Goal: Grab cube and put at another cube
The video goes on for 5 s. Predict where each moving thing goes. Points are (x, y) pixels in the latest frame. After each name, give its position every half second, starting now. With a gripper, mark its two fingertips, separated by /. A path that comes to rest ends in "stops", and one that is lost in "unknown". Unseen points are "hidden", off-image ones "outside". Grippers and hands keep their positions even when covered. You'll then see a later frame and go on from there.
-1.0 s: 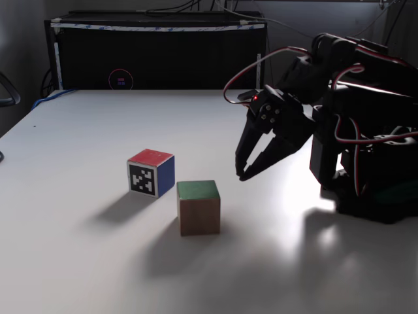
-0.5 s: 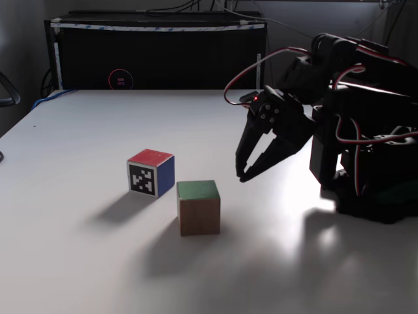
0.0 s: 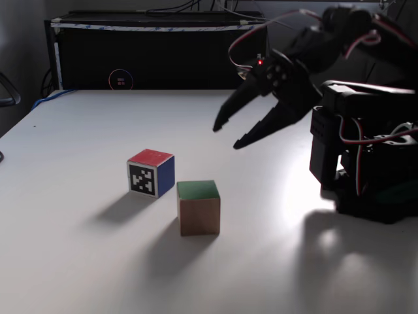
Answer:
wooden cube with green top: (199, 208) (199, 208) (199, 208) (199, 208) (199, 207) (199, 207) (187, 156) (157, 136) (150, 136) (149, 139) (151, 141)
gripper: (233, 151)/(218, 138) (234, 143)/(190, 125) (236, 173)/(175, 171) (227, 191)/(166, 195) (222, 208)/(168, 214) (214, 211)/(179, 214) (203, 166)/(167, 160) (172, 141)/(139, 133) (162, 143)/(132, 137) (166, 146)/(137, 140) (173, 153)/(125, 148)

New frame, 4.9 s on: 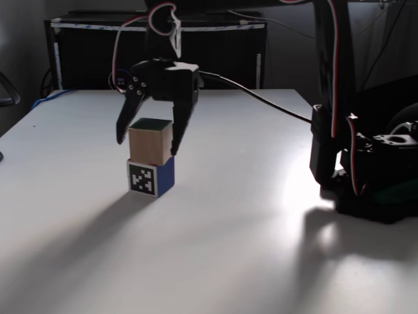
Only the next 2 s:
gripper: (170, 153)/(126, 148) (179, 119)/(120, 110) (247, 82)/(203, 38) (226, 176)/(224, 174) (249, 196)/(249, 196)

